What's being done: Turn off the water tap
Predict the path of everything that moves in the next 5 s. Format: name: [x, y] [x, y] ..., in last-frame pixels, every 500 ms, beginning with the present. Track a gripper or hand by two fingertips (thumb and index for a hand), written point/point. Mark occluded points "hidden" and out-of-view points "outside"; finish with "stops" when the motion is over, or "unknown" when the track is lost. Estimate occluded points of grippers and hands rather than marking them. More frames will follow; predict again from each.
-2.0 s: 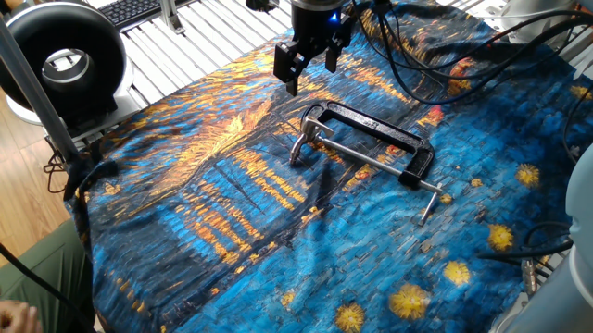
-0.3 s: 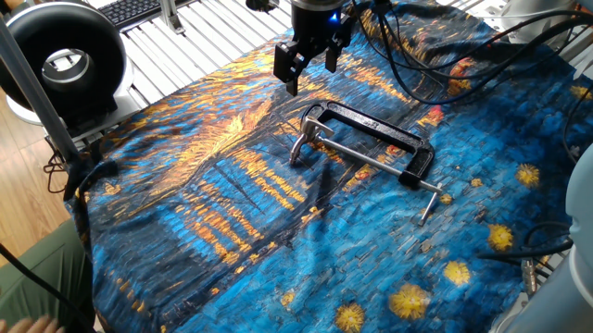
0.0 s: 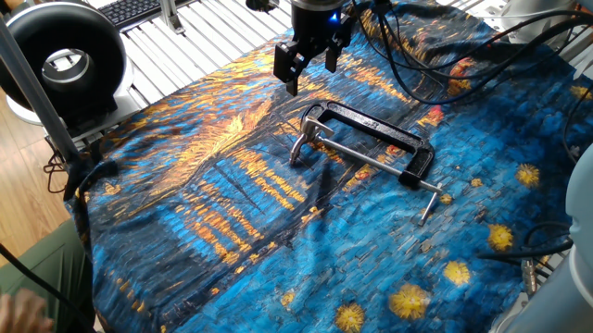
black C-clamp: [373, 151] [373, 151] [373, 151] [373, 151] [373, 151] [373, 151] [373, 151] [373, 151] [373, 152] [369, 158] [368, 163]
metal water tap: [309, 137] [309, 137] [309, 137] [309, 137] [309, 137] [309, 137] [309, 137] [308, 137] [307, 136] [304, 129] [307, 124]
human hand on the right: [6, 298]/[25, 291] [13, 293]/[25, 281] [11, 296]/[26, 280] [13, 296]/[27, 280] [26, 294]/[40, 277] [145, 262]/[170, 253] [297, 207]/[324, 198] [369, 175]/[395, 167] [386, 178]/[410, 169] [369, 189]/[397, 185] [355, 194]/[389, 196]
gripper: [294, 92]/[329, 72] [294, 92]/[329, 72] [311, 88]/[312, 87] [308, 91]/[309, 91] [308, 91]/[308, 91] [314, 93]/[314, 93] [321, 102]/[321, 102] [327, 113]/[327, 113] [328, 116]/[328, 116] [347, 120]/[348, 119] [354, 123]/[355, 123]

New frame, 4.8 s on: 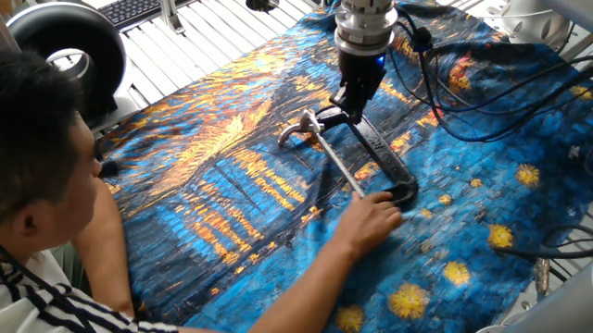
black C-clamp: [364, 161] [374, 166] [378, 167] [378, 167] [378, 167] [378, 167] [378, 167] [376, 165] [373, 161] stops
metal water tap: [301, 127] [317, 120] [323, 117] [323, 117] [323, 117] [323, 117] [323, 117] [321, 115] stops
human hand on the right: [356, 193]/[390, 194] [353, 195]/[387, 200] [306, 190]/[332, 192] [222, 198]/[238, 193] [187, 205]/[199, 198] [187, 205]/[199, 198] [187, 205]/[199, 198] [203, 206]/[217, 200] [284, 212]/[307, 213] [317, 214]/[343, 218] [317, 214]/[343, 218]
gripper: [354, 122]/[354, 121] [348, 126]/[349, 125] [347, 130]/[347, 129] [350, 131]/[350, 130] [339, 131]/[340, 131] [334, 127]/[334, 127] [331, 119]/[331, 119] [326, 115]/[326, 114] [323, 109]/[323, 108] [316, 112]/[317, 112] [314, 112]/[315, 112]

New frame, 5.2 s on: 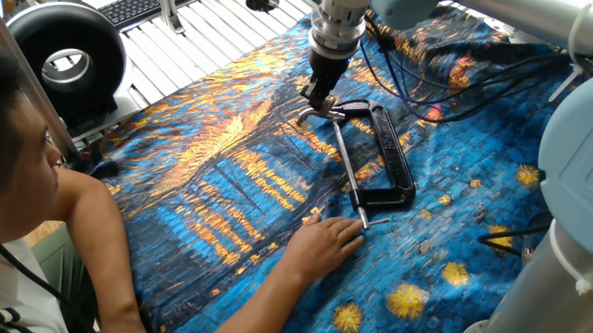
human hand on the right: [317, 214]/[343, 218] [316, 215]/[342, 217] [315, 215]/[341, 215] [313, 213]/[338, 212] [315, 217]/[339, 215] [318, 224]/[341, 219] [321, 230]/[344, 223] [298, 162]/[320, 159] [311, 105]/[322, 93] [333, 138]/[349, 134] [323, 117]/[335, 111]
gripper: [315, 109]/[316, 108] [316, 101]/[316, 100] [315, 93]/[315, 93] [316, 87]/[317, 86] [323, 111]/[324, 110] [347, 128]/[348, 128] [371, 119]/[371, 119] [382, 114]/[382, 114] [373, 109]/[374, 109] [375, 100]/[376, 100] [356, 101]/[356, 101]

